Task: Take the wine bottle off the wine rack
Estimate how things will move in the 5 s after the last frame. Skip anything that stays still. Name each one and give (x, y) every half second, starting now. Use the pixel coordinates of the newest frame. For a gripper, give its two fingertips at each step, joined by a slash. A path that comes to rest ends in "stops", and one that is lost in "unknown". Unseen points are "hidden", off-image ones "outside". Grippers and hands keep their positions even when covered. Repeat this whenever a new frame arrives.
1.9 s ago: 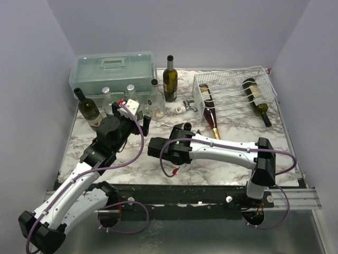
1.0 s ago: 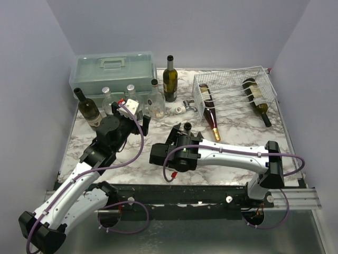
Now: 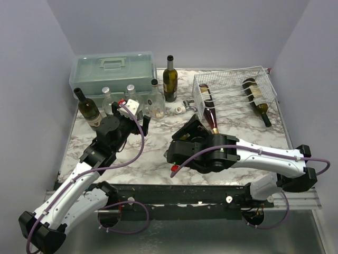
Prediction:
green wine bottle with grey neck: (185, 144) (185, 144) (185, 144) (185, 144) (185, 144) (185, 144) (185, 144) (185, 143) (181, 139) (166, 131) (140, 126)
robot's left gripper: (130, 108)/(150, 117) (132, 108)/(151, 118) (136, 109)/(154, 120) (149, 114)/(164, 129) (166, 132)/(173, 151) (176, 127)/(187, 146) (181, 124)/(194, 138) (187, 124)/(193, 129) (188, 123)/(192, 127) (163, 110)/(168, 113) (132, 106)/(137, 107)
robot's right gripper: (207, 130)/(195, 115) (212, 117)/(209, 94) (223, 99)/(236, 78) (230, 114)/(247, 106) (222, 123)/(235, 117) stops

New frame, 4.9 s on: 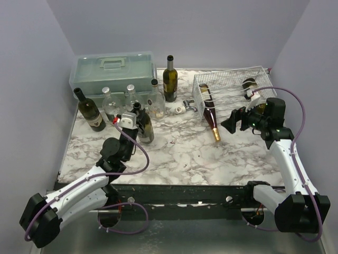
green wine bottle with grey neck: (144, 126) (121, 125) (111, 128) (107, 125) stops
robot's left gripper: (138, 107)/(143, 108) (108, 107)/(113, 106) (98, 109)/(103, 107) (94, 107)/(100, 105) (84, 107)/(103, 100) (76, 110)/(96, 99) (74, 123)/(93, 110) (76, 130)/(95, 117) (91, 129)/(112, 125) (115, 126)/(134, 133) (135, 123)/(149, 134)

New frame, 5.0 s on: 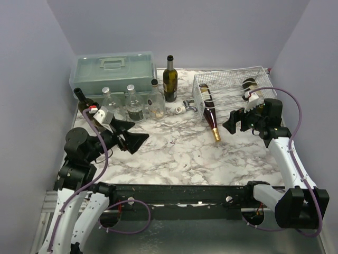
robot's left gripper: (136, 123)/(149, 134) (151, 119)/(163, 130) (156, 113)/(169, 125) (154, 117)/(167, 131) stops
robot's right gripper: (224, 124)/(238, 117) (226, 124)/(240, 118) (230, 122)/(245, 118) (241, 116)/(256, 113) (256, 116)/(270, 115) (257, 117)/(270, 115) (257, 119)/(268, 117) (257, 119)/(266, 117) (256, 121)/(264, 119) stops

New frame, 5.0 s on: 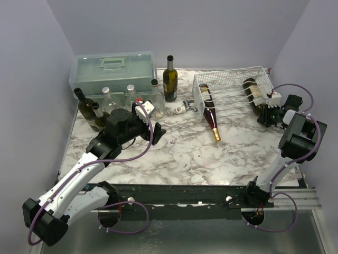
green wine bottle with cream label: (256, 99) (257, 101) (260, 107) (263, 112) (264, 117) (261, 121) (257, 123) (254, 125) (251, 125) (251, 119) (238, 114)
robot's right gripper: (257, 120)/(261, 120) (259, 121)/(263, 121) (260, 128)/(264, 128) (263, 133)/(268, 133) (265, 139)/(269, 139) (265, 144)/(269, 143) (263, 149)/(267, 147) (262, 153)/(266, 150) (266, 150)/(270, 146) (269, 142)/(273, 138) (258, 135)/(261, 130)

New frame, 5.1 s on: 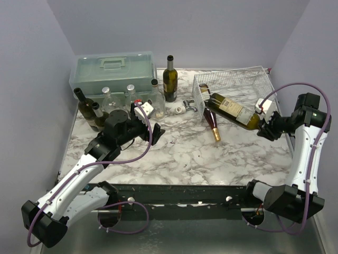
green wine bottle with cream label: (236, 113) (227, 115) (218, 118) (204, 127) (192, 134) hidden hidden hidden (192, 143) (191, 145) (189, 146)
robot's right gripper: (257, 133)/(260, 128) (251, 129)/(253, 124) (248, 124)/(248, 118) (235, 123)/(234, 117) (223, 125)/(221, 120) (218, 122)/(214, 117) (215, 119)/(210, 114) (211, 123)/(206, 119) (209, 128)/(204, 125) (206, 129)/(199, 126) (199, 131)/(188, 126)

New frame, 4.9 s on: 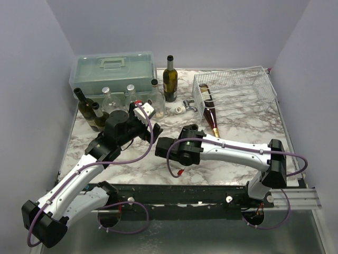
robot's left gripper: (148, 115)/(163, 129) (148, 115)/(163, 129) (147, 114)/(162, 128) (146, 115)/(161, 129) (146, 115)/(161, 129) (145, 115)/(161, 128) (148, 117)/(163, 131) (151, 124)/(165, 135) (164, 135)/(175, 154) (176, 126)/(189, 144) (185, 124)/(197, 137)
robot's right gripper: (200, 131)/(191, 126) (198, 132)/(183, 126) (198, 137)/(180, 130) (199, 149)/(182, 143) (200, 146)/(188, 135) (194, 114)/(192, 96) (217, 76)/(229, 59) (227, 101)/(241, 93) (226, 118)/(237, 116) (228, 120)/(238, 118) (228, 121)/(238, 117)

